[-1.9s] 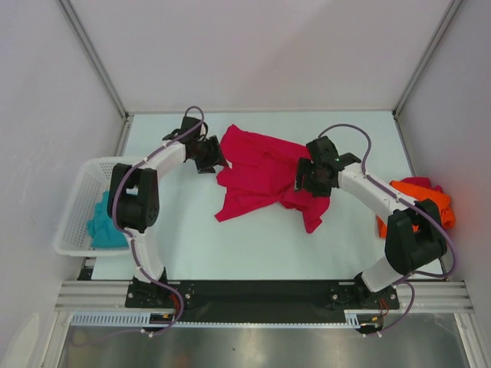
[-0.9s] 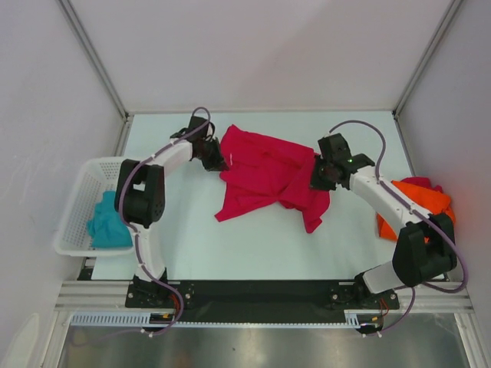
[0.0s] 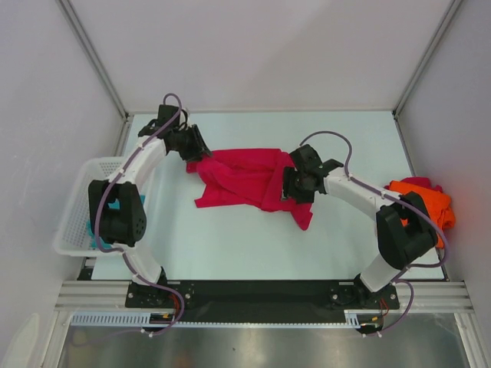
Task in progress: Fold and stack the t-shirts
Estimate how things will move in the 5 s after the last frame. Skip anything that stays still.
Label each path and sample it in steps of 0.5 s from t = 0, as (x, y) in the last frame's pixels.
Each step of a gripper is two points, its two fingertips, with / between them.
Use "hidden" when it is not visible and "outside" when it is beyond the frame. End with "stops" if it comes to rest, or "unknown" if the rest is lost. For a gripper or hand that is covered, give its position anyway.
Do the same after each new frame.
crimson t-shirt: (256, 181) (256, 181) (256, 181) (256, 181) (256, 181) (252, 176) (242, 168) (246, 171) stops
robot's left gripper: (205, 159)/(212, 156) (201, 182)/(211, 177) (202, 178)/(210, 174) (209, 183)/(212, 181) (212, 180)/(212, 180) (193, 135)/(193, 135) (178, 124)/(178, 124) (184, 145)/(192, 138) (183, 175)/(195, 169) (185, 197)/(197, 192) (183, 199)/(196, 194)
robot's right gripper: (282, 200)/(296, 202) (285, 203)/(285, 203) (277, 199)/(292, 201) (278, 204)/(288, 205) (285, 200)/(285, 200) (313, 146)/(313, 146) (343, 146)/(343, 146) (331, 152)/(347, 158) (299, 163)/(317, 166) (289, 161)/(307, 164) (279, 158)/(295, 160)

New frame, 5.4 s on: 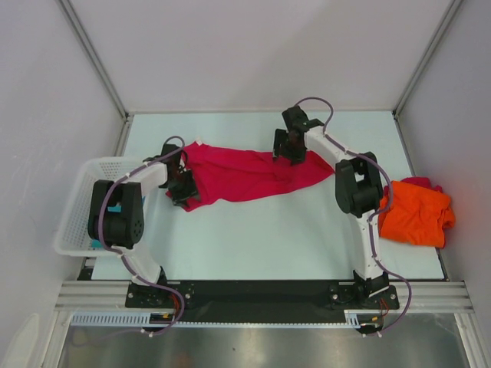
crimson t-shirt: (248, 173) (248, 173) (248, 173) (248, 173) (248, 173) (248, 173) (248, 173) (248, 173) (261, 167) (267, 160) (264, 168)
robot's left gripper: (189, 205)/(200, 201) (198, 202)/(198, 202) (200, 201)/(200, 201) (201, 193)/(201, 193) (203, 194)/(203, 194) (204, 195)/(204, 195) (205, 196)/(205, 196) (206, 196)/(206, 196) (206, 181)/(206, 181) (192, 149)/(192, 149) (168, 143)/(168, 143)
robot's right gripper: (275, 161)/(291, 163) (280, 164)/(280, 164) (272, 155)/(285, 157) (272, 152)/(285, 154) (283, 149)/(292, 150) (278, 144)/(289, 145) (279, 148)/(285, 149) (281, 153)/(281, 153) (287, 136)/(287, 136) (322, 121)/(322, 121) (390, 129)/(390, 129)

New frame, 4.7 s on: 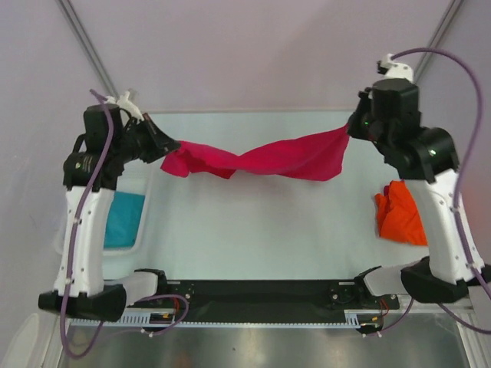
crimson t-shirt: (266, 157) (263, 175) (252, 179) (233, 104) (248, 150) (251, 165) (254, 170) (254, 174) (255, 181) (255, 190) (255, 190)
robot's left gripper: (180, 144)/(180, 144) (153, 126)/(153, 126) (182, 72)/(182, 72) (155, 52)/(155, 52) (172, 127)/(172, 127) (182, 167)/(182, 167) (185, 179)/(185, 179) (190, 179)/(190, 179) (191, 194)/(191, 193) (183, 200)/(194, 187) (177, 184)/(191, 169)
robot's right gripper: (352, 118)/(352, 118) (396, 135)/(396, 135) (345, 99)/(345, 99) (358, 71)/(358, 71) (344, 154)/(344, 154) (341, 182)/(341, 182) (350, 193)/(350, 193) (339, 188)/(339, 188) (350, 205)/(353, 206) (339, 204)/(362, 210) (311, 177)/(333, 181)

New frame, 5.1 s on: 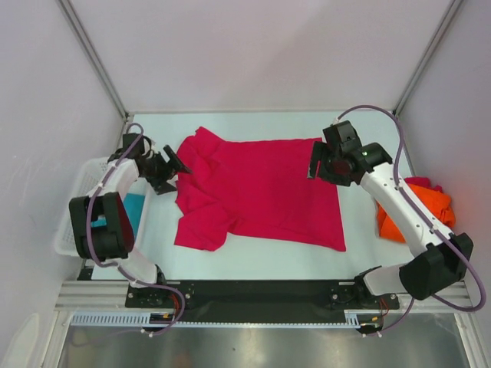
robot's left gripper: (177, 188)/(192, 173) (179, 190)/(194, 179) (187, 196)/(187, 196) (174, 197)/(174, 197) (162, 203)/(179, 197) (168, 186)/(185, 179) (181, 194)/(197, 188) (183, 196)/(198, 189) stops
robot's right gripper: (310, 176)/(332, 180) (317, 177)/(339, 181) (322, 176)/(344, 182) (323, 177)/(344, 183) (318, 173)/(339, 178) (304, 146)/(323, 151) (310, 142)/(327, 147) (315, 140)/(331, 145) (318, 143)/(318, 143) (328, 142)/(328, 142) (344, 133)/(352, 138)

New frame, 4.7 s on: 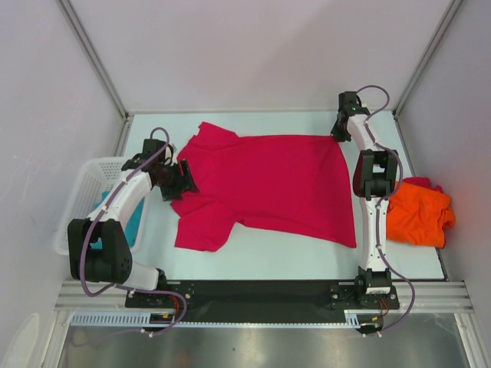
crimson t-shirt: (262, 186) (265, 185) (265, 185) (265, 185) (265, 185) (265, 185) (266, 184) (267, 183) (269, 181) (269, 178) (269, 177)
robot's left gripper: (183, 198)/(198, 191) (183, 198)/(198, 192) (186, 222)/(202, 216) (201, 238)/(217, 233) (206, 251)/(222, 246) (223, 243)/(223, 243) (218, 233)/(218, 233) (219, 227)/(219, 227) (220, 193)/(220, 193) (219, 171)/(219, 171) (212, 172)/(221, 168)
robot's right gripper: (339, 141)/(339, 141) (341, 138)/(351, 143) (316, 158)/(330, 163) (315, 197)/(333, 202) (323, 211)/(341, 218) (321, 217)/(341, 224) (316, 219)/(335, 226) (310, 222)/(330, 228) (311, 222)/(331, 228) stops

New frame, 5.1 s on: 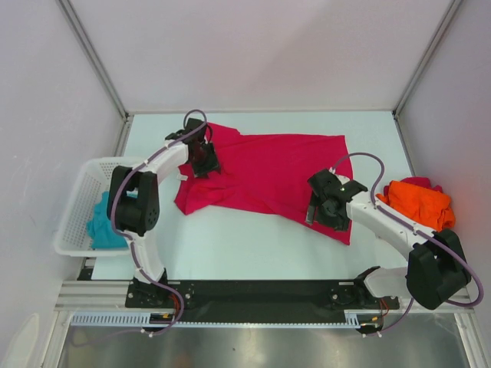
robot's left gripper: (209, 177)/(220, 173) (201, 192)/(213, 188) (200, 193)/(212, 189) (201, 195)/(213, 190) (204, 192)/(215, 188) (212, 202)/(223, 201) (219, 208)/(230, 208) (220, 210)/(230, 210) stops
robot's right gripper: (312, 223)/(334, 228) (311, 225)/(333, 229) (323, 224)/(326, 224) (325, 218)/(325, 218) (320, 225)/(340, 232) (320, 235)/(338, 245) (320, 235)/(335, 247) (330, 224)/(343, 240) (331, 224)/(343, 238) (332, 227)/(345, 242) (332, 231)/(344, 244)

